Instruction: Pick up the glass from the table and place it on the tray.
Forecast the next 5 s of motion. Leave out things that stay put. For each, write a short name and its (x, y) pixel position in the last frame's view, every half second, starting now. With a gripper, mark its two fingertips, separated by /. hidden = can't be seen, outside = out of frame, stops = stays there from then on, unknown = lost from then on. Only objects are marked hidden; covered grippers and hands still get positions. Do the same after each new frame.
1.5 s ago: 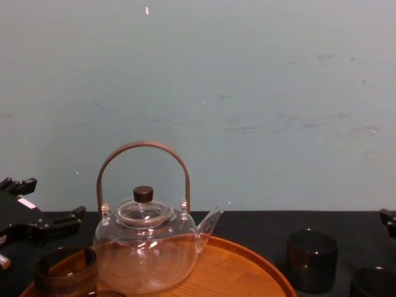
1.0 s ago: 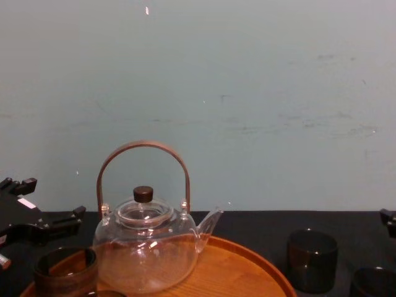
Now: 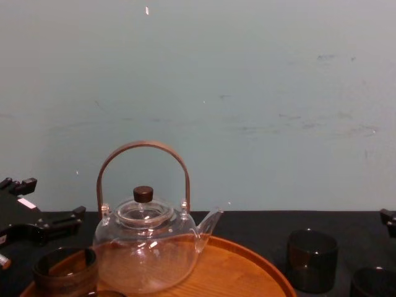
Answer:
right gripper: (383, 215)/(395, 194) (377, 239)/(395, 216) (372, 263)/(395, 239) (366, 287)/(395, 261) (378, 296)/(395, 271) outside outside (340, 296)/(383, 276) (342, 296)/(383, 276) (344, 296)/(384, 275) (342, 294)/(382, 272)

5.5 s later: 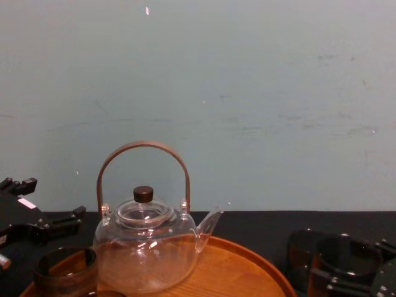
smoky glass cup: (345, 270) (310, 269) (260, 273) (215, 279) (189, 288) (184, 294) (182, 295) stops
right gripper: (314, 277)/(353, 248) (277, 281)/(320, 247) (226, 291)/(267, 253) (184, 296)/(224, 264) (160, 296)/(199, 285) (155, 296)/(193, 296) (152, 296)/(193, 296) (151, 296)/(197, 286) (162, 296)/(210, 260) (201, 287)/(246, 239) (262, 276)/(305, 234)

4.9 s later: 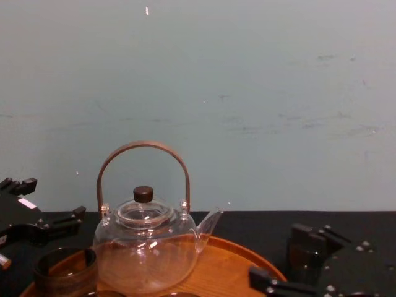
smoky glass cup: (312, 260) (312, 260) (312, 260) (312, 260) (312, 260) (312, 260) (312, 260) (312, 260) (312, 260) (313, 259) (312, 252)
right gripper: (252, 277)/(295, 233) (301, 272)/(346, 237) (322, 267)/(366, 239) (343, 262)/(386, 241) (318, 260)/(363, 239) (305, 259)/(346, 239) (294, 254)/(333, 235) (286, 254)/(322, 235) (287, 254)/(324, 235) (288, 252)/(323, 236) (288, 245)/(323, 228)

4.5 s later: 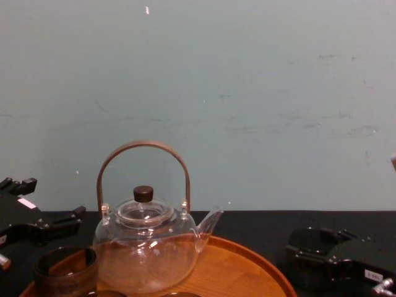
smoky glass cup: (313, 259) (312, 252) (312, 244) (308, 237) (298, 234) (285, 235) (264, 243) (247, 252) (240, 259) (235, 264) (235, 268)
right gripper: (288, 252)/(323, 236) (288, 245)/(323, 228) (288, 237)/(323, 220) (285, 230)/(319, 212) (275, 228)/(309, 207) (262, 229)/(296, 207) (240, 238)/(275, 213) (223, 248)/(257, 222) (215, 255)/(250, 229) (211, 261)/(245, 234) (210, 266)/(244, 239)

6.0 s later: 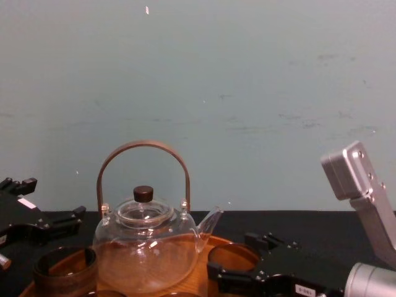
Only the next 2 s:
right gripper: (210, 270)/(247, 240) (219, 246)/(257, 217) (270, 211)/(309, 186) (331, 207)/(364, 184) (367, 210)/(395, 188)

